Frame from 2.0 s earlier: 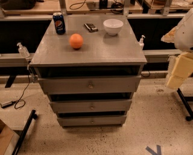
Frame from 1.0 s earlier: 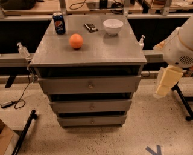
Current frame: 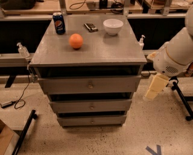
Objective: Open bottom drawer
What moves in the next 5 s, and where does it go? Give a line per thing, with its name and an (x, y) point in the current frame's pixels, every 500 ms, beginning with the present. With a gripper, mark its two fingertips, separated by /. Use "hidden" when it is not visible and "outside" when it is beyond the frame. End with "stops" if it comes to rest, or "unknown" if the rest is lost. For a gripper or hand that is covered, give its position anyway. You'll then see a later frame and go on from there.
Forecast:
white robot gripper with yellow fingers: (147, 57)/(146, 100) (140, 67)/(138, 106) (136, 72)/(132, 110) (132, 77)/(127, 113) (130, 83)/(124, 118) (128, 88)/(122, 122) (129, 89)/(122, 124) (126, 96)/(118, 129) (121, 101)/(114, 132) (119, 105)/(112, 132) (118, 107)/(111, 133)

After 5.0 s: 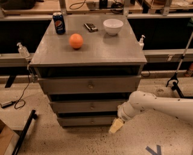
white robot gripper with yellow fingers: (118, 107)/(111, 133) (117, 108)/(109, 132) (117, 109)/(108, 132) (116, 110)/(108, 131) (115, 111)/(108, 131) (116, 112)/(108, 132) (116, 114)/(109, 134) (116, 114)/(109, 132) (115, 114)/(108, 131) (115, 113)/(108, 129) (113, 112)/(106, 127)

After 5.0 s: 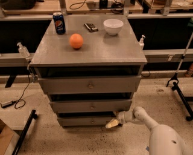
grey drawer with round knob: (92, 120) (92, 120) (92, 120) (92, 120) (92, 122) (92, 122) stops
white robot gripper with yellow fingers: (113, 112)/(106, 127) (111, 112)/(105, 127) (110, 112)/(103, 126) (108, 114)/(104, 122) (106, 118)/(105, 120) (105, 119)/(105, 121) (106, 119)/(105, 121) (105, 119)/(105, 122) (105, 120)/(104, 123) (109, 118)/(104, 129) (109, 120)/(103, 131)

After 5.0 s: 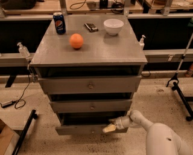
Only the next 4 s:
grey drawer with round knob: (92, 124) (92, 125) (92, 126) (92, 126) (93, 126) (92, 128) (92, 130) (92, 131) (92, 133)
white robot gripper with yellow fingers: (109, 120)/(103, 131) (108, 123)/(104, 130) (107, 126)/(105, 131) (108, 125)/(104, 133) (113, 124)/(105, 138) (112, 128)/(105, 140) (112, 132)/(106, 140) (112, 133)/(107, 142) (114, 135)/(108, 146)

